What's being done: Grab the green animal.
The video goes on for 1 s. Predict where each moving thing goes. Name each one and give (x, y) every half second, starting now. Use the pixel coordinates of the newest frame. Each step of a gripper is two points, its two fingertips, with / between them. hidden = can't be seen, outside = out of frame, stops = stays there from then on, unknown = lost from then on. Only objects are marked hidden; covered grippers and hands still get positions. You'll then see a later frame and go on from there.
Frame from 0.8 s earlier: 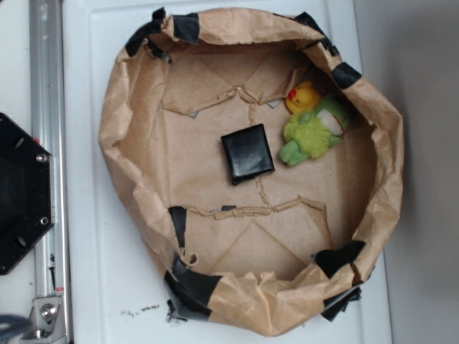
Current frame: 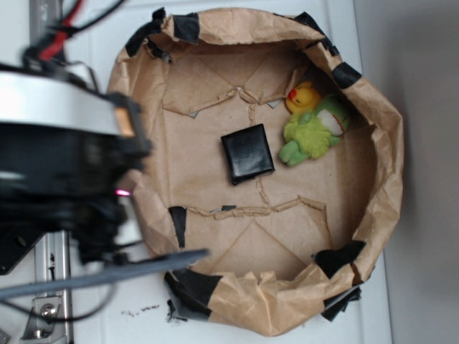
robot's right gripper: (106, 119)/(132, 208) (260, 120)/(294, 177) (311, 114)/(343, 164)

